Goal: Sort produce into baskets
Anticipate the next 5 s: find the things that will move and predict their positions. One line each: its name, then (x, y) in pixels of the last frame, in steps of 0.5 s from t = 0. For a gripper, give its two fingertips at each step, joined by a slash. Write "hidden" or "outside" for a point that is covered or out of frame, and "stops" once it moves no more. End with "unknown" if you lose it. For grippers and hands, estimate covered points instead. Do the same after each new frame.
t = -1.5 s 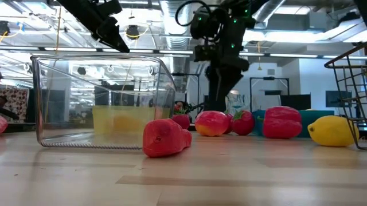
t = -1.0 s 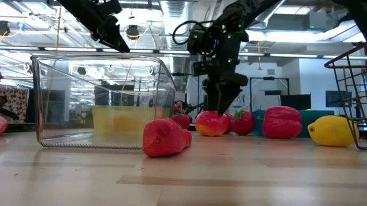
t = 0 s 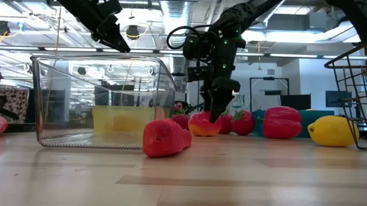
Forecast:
red-orange tomato: (205, 124) (216, 88) (227, 53) (294, 10) hidden hidden hidden hidden hidden hidden hidden
robot's left gripper: (125, 52)/(129, 52) (125, 52)/(129, 52) (125, 52)/(129, 52) (125, 52)/(129, 52) (125, 52)/(129, 52) (125, 52)/(129, 52) (118, 61)/(118, 60) (74, 76)/(60, 69) (46, 86)/(21, 77) (26, 103)/outside (10, 119)/outside
robot's right gripper: (211, 122)/(205, 120) (215, 86)/(210, 91) (237, 37)/(230, 52) outside/(297, 17) outside outside outside outside outside outside outside

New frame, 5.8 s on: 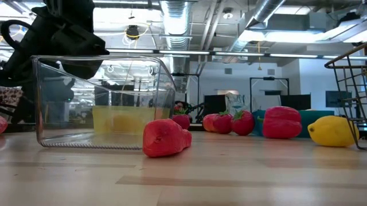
toy carrot: (1, 124) (1, 125) (1, 130) (2, 130) (4, 130) (4, 130) (7, 130) (16, 115) (48, 88) (95, 60) (133, 80)
robot's left gripper: (10, 123)/outside (2, 122)/outside outside outside (2, 117)/(2, 117) (8, 122)/outside (19, 137)/outside (20, 117)/(15, 117) (39, 83)/(33, 83) (105, 58)/(101, 57) (141, 50)/(136, 48)
robot's right gripper: outside outside outside outside outside outside outside outside outside outside/(257, 14) outside/(220, 8)

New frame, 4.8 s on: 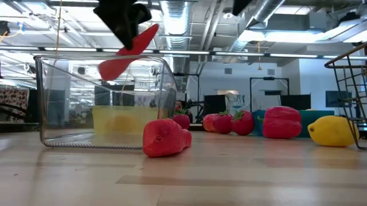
toy carrot: (126, 55) (141, 107) (144, 118) (133, 126) (133, 126) (131, 126) (126, 126) stops
toy carrot: (166, 138) (166, 138) (166, 138) (166, 138) (166, 138) (166, 138) (166, 138) (169, 139) (172, 139) (173, 138) (167, 94)
clear plastic bin: (106, 101) (106, 101) (106, 101) (106, 101) (106, 101) (103, 101) (96, 101) (94, 101) stops
robot's left gripper: (135, 51)/(131, 50) (143, 51)/(136, 49) (123, 52)/(111, 51) (114, 20)/(107, 14) (105, 32)/(99, 27) (106, 42)/(100, 37) (109, 40)/(103, 35) (109, 40)/(103, 35) (109, 40)/(102, 36) (114, 36)/(108, 32) (114, 36)/(108, 32)
robot's right gripper: outside/(232, 11) outside/(216, 12) outside/(208, 16) (221, 81)/(201, 83) (214, 111)/(191, 109) (199, 125)/(179, 118) (195, 133)/(176, 125) (207, 138)/(189, 135) (214, 140)/(199, 138) (210, 139)/(204, 138) (229, 113)/(222, 114)

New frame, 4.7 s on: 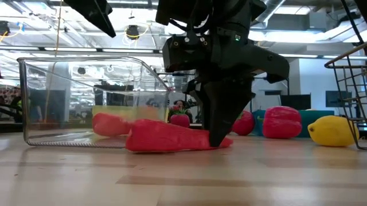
toy carrot: (123, 126) (124, 126) (124, 126) (124, 126) (120, 126) (114, 126) stops
toy carrot: (173, 138) (163, 65) (149, 11) (127, 32) (130, 77) (138, 127) stops
robot's left gripper: (114, 36)/(108, 32) (115, 36)/(109, 32) (118, 20)/(114, 18) (105, 11)/(102, 6) (100, 24)/(97, 20) (100, 28)/(97, 24) (102, 27)/(100, 23) stops
robot's right gripper: (215, 140)/(209, 139) (221, 71)/(215, 75) (154, 18)/(154, 22) (144, 54)/(145, 57) (142, 54)/(145, 60) (149, 57)/(155, 65) (191, 57)/(192, 63) (220, 76)/(223, 77) (233, 99)/(235, 98) (243, 111)/(240, 109) (244, 117)/(241, 115)

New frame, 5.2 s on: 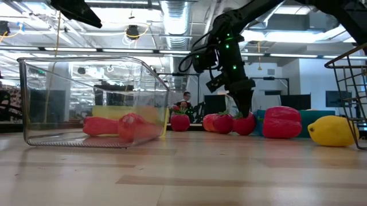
red tomato: (244, 123) (244, 124) (244, 123) (243, 122) (248, 122) (247, 122) (245, 122) (250, 122) stops
robot's right gripper: (245, 119)/(242, 117) (248, 125)/(244, 123) (247, 125)/(244, 123) (234, 116)/(232, 114) (235, 113)/(233, 112) (234, 112)/(234, 111) (238, 112)/(236, 110) (244, 112)/(238, 109) (245, 111)/(238, 106) (237, 95)/(236, 95) (242, 98)/(241, 98)

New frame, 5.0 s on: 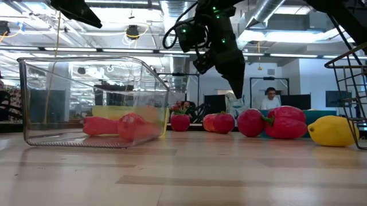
red tomato: (251, 122) (251, 122) (251, 123) (251, 122) (236, 93) (236, 56) (249, 27) hidden hidden hidden hidden
robot's right gripper: (242, 98)/(241, 98) (252, 117)/(249, 111) (261, 126)/(257, 119) (258, 125)/(256, 119) (244, 98)/(241, 95) (239, 54)/(240, 58) outside/(281, 18) outside outside outside outside

